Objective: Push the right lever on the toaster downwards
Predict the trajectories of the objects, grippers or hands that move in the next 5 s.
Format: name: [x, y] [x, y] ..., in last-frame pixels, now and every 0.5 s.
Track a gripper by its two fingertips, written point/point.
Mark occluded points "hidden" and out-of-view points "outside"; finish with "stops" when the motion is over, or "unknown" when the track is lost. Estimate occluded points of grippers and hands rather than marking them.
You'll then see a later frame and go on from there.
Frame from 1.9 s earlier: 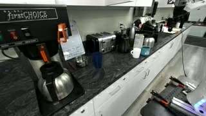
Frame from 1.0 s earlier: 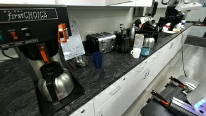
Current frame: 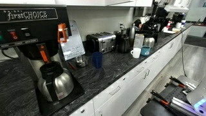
gripper: [159, 32]/[150, 32] [142, 36]/[132, 32] [139, 36]/[129, 32] [135, 36]/[125, 32] [126, 39]/[118, 33] [126, 38]/[118, 33] [125, 38]/[118, 33] [122, 38]/[115, 33] [118, 36]/[114, 33] [116, 36]/[115, 36] [114, 37]/[114, 37]

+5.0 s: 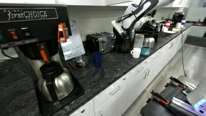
black toaster lever: [114, 38] [114, 38] [114, 38] [114, 38] [114, 38] [114, 38] [114, 39] [114, 40] [113, 42] stops
gripper: [114, 37]/[114, 37] [114, 37]/[114, 37] [114, 37]/[114, 36] [114, 35]/[114, 35] [114, 37]/[114, 37] [113, 38]/[113, 38] [113, 38]/[113, 38] [113, 39]/[113, 39] [113, 42]/[113, 42] stops

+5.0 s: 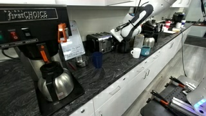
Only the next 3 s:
black toaster lever: [113, 44] [113, 44] [113, 44] [113, 44] [113, 42] [113, 40] [114, 38]
gripper: [113, 43]/[113, 43] [113, 44]/[113, 44] [113, 44]/[113, 44] [113, 44]/[113, 44] [113, 44]/[113, 44] [115, 43]/[115, 43] [114, 38]/[114, 38]

